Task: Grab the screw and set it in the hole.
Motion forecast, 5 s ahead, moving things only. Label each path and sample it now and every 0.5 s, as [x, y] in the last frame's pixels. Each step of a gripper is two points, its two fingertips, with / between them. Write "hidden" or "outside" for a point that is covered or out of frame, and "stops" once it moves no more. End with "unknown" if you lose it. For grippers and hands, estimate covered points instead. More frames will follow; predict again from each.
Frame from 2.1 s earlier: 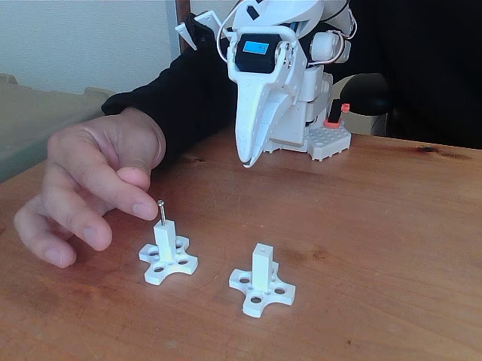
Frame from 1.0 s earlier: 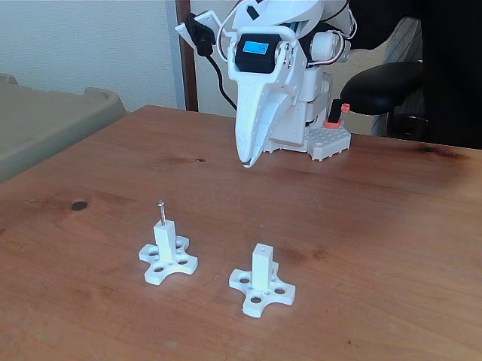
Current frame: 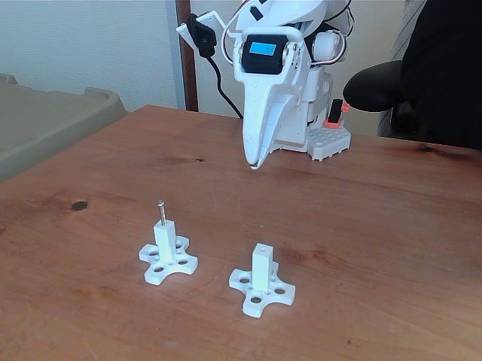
gripper: [252, 163]/[252, 163] [252, 163]/[252, 163] [250, 164]/[250, 164] [245, 127]/[245, 127] [237, 111]/[237, 111] [212, 129]/[212, 129] [174, 156]/[174, 156] [168, 165]/[159, 167] [172, 177]/[152, 186] [171, 189]/[150, 199] [170, 201]/[149, 213]

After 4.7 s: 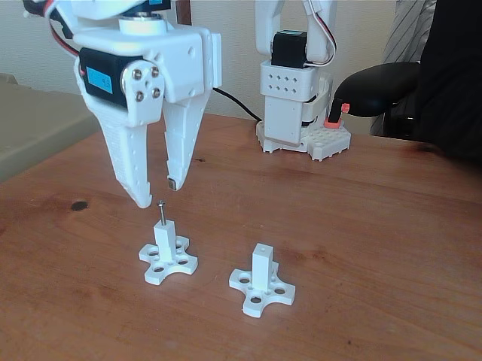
gripper: [171, 193]/[149, 203] [171, 204]/[150, 216] [172, 205]/[150, 217] [169, 204]/[147, 215] [165, 206]/[143, 217] [167, 207]/[145, 218] [170, 211]/[148, 224] [170, 211]/[153, 220] [165, 214]/[152, 221] [165, 213]/[160, 216] [161, 214]/[158, 216]

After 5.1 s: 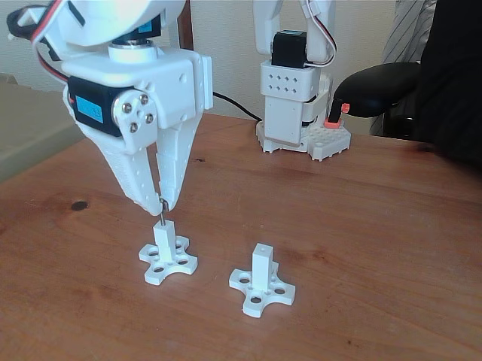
silver screw: [163, 214] [163, 212] [167, 206] [222, 195] [276, 205] [267, 220] [266, 224] [266, 231] [267, 227] [267, 227] [266, 233]
gripper: [158, 215]/[155, 216] [160, 212]/[157, 213] [163, 204]/[160, 206] [220, 189]/[218, 191] [279, 199]/[278, 200] [275, 213]/[273, 214] [265, 220]/[264, 221] [271, 226]/[270, 228] [272, 221]/[271, 222] [272, 223]/[270, 225] [271, 228]/[270, 230]

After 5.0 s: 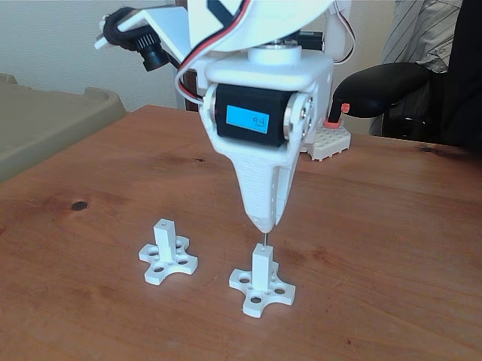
gripper: [271, 228]/[270, 230] [269, 237]/[268, 239] [269, 238]/[268, 239] [270, 234]/[268, 236] [270, 234]/[268, 236] [270, 234]/[268, 236] [270, 234]/[268, 236] [270, 234]/[268, 236] [269, 237]/[268, 239] [264, 235]/[263, 237] [267, 232]/[266, 234]

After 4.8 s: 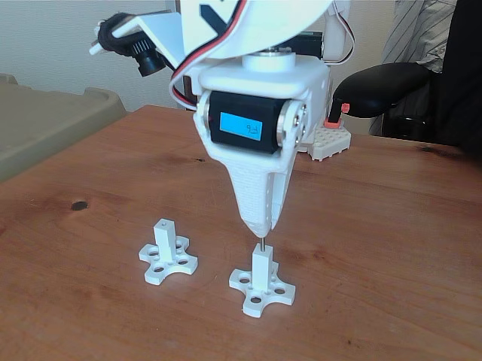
gripper: [265, 232]/[264, 234] [272, 233]/[271, 234] [271, 238]/[270, 240] [266, 239]/[265, 241] [266, 240]/[264, 243] [266, 241]/[262, 246] [268, 235]/[261, 243] [268, 234]/[259, 245] [258, 231]/[246, 246] [233, 218]/[218, 230] [240, 168]/[231, 174]

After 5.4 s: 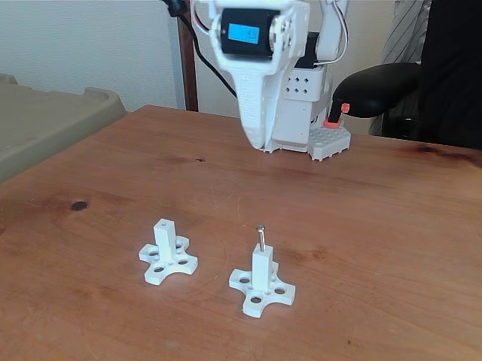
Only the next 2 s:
gripper: [257, 148]/[257, 148] [260, 166]/[260, 166] [259, 168]/[259, 168] [252, 159]/[252, 159] [252, 159]/[252, 159]

